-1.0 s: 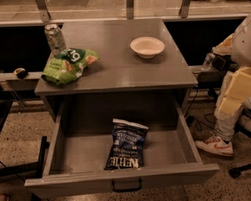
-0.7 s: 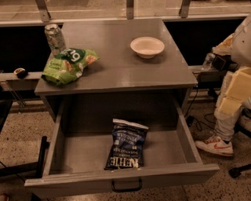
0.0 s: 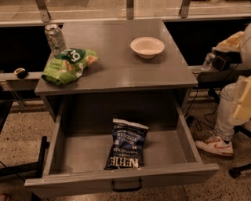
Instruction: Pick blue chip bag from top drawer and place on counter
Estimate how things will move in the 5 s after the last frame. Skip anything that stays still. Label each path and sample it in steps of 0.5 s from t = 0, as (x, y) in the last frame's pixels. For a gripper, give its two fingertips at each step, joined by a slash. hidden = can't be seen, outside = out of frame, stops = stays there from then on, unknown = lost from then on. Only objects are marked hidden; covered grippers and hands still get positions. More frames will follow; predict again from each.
blue chip bag: (127, 145) (127, 145) (127, 145) (127, 145) (127, 145) (127, 145) (127, 145) (127, 145) (126, 145) (128, 140) (130, 128)
robot gripper: (231, 122)/(215, 48) (215, 123)/(200, 52) (171, 124)/(169, 68) (153, 135)/(156, 87) (150, 139)/(156, 93) (147, 141)/(154, 100) (141, 142)/(148, 109) (135, 143)/(142, 119) (133, 139)/(138, 126) (135, 129)/(139, 123) (139, 120)/(141, 114)

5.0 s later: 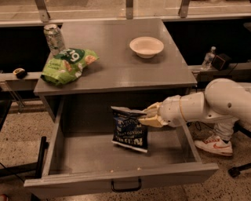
blue chip bag: (130, 128) (132, 115) (133, 105) (134, 97) (132, 83) (131, 67) (133, 55) (132, 54) (131, 54) (132, 55) (134, 58)
robot gripper: (139, 120)/(141, 114) (139, 105)/(142, 97) (140, 92)/(144, 83) (140, 83)/(145, 74) (139, 70)/(143, 60) (138, 53)/(142, 43) (140, 41)/(145, 33) (141, 42)/(147, 35) (141, 43)/(147, 36) (138, 50)/(149, 30) (141, 62)/(159, 18)

